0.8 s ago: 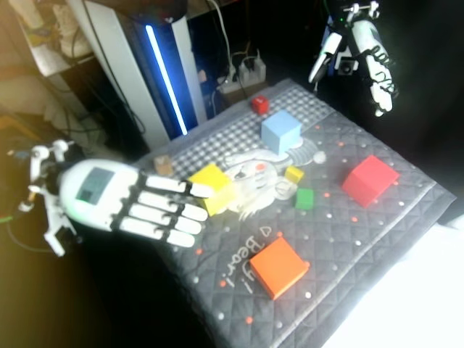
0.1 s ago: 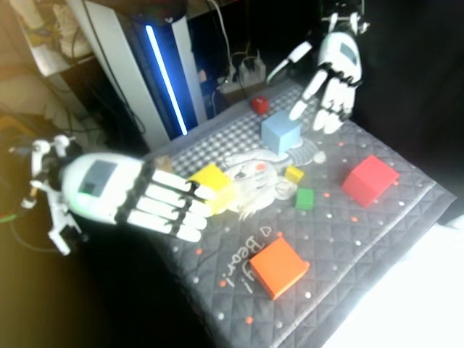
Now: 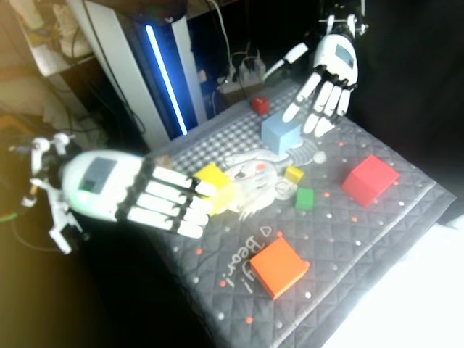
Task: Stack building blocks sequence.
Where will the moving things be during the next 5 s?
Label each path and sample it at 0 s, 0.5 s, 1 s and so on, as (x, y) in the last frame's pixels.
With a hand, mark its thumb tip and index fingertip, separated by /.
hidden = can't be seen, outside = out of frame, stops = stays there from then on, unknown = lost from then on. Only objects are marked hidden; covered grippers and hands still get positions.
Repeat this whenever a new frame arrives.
light blue cube: (281, 132) (281, 132) (283, 132) (334, 120) (365, 139) (389, 156) (390, 159) (389, 160) stops
left robot hand: (164, 181)/(216, 191) (163, 179)/(216, 187) (163, 179)/(216, 187) (162, 178)/(215, 187) (163, 180)/(216, 190) (164, 181)/(216, 192) (165, 182)/(217, 193) (174, 176)/(224, 182) (185, 168)/(233, 168) (196, 161)/(241, 154) (200, 168)/(241, 160)
right robot hand: (263, 79)/(285, 120) (257, 97)/(273, 141) (269, 115)/(274, 147) (318, 99)/(341, 127) (344, 122)/(379, 150) (365, 141)/(411, 171) (364, 147)/(423, 184) (346, 131)/(408, 159) (323, 110)/(386, 124) (300, 90)/(364, 90) (295, 86)/(361, 86)

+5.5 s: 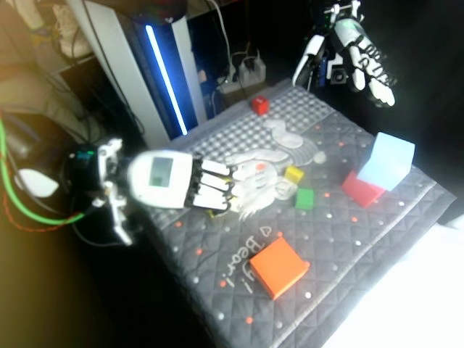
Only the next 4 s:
large yellow cube: (212, 189) (246, 197) (286, 227) (283, 253) hidden hidden (295, 264) stops
left robot hand: (199, 177)/(236, 170) (228, 184)/(272, 178) (263, 212)/(318, 209) (263, 238)/(322, 242) (268, 243)/(322, 244) (272, 243)/(338, 247) (275, 238)/(367, 247) (277, 234)/(367, 237) (280, 229)/(368, 227)
right robot hand: (294, 85)/(360, 89) (295, 88)/(359, 94) (293, 91)/(353, 100) (292, 93)/(351, 103) (293, 94)/(351, 103) stops

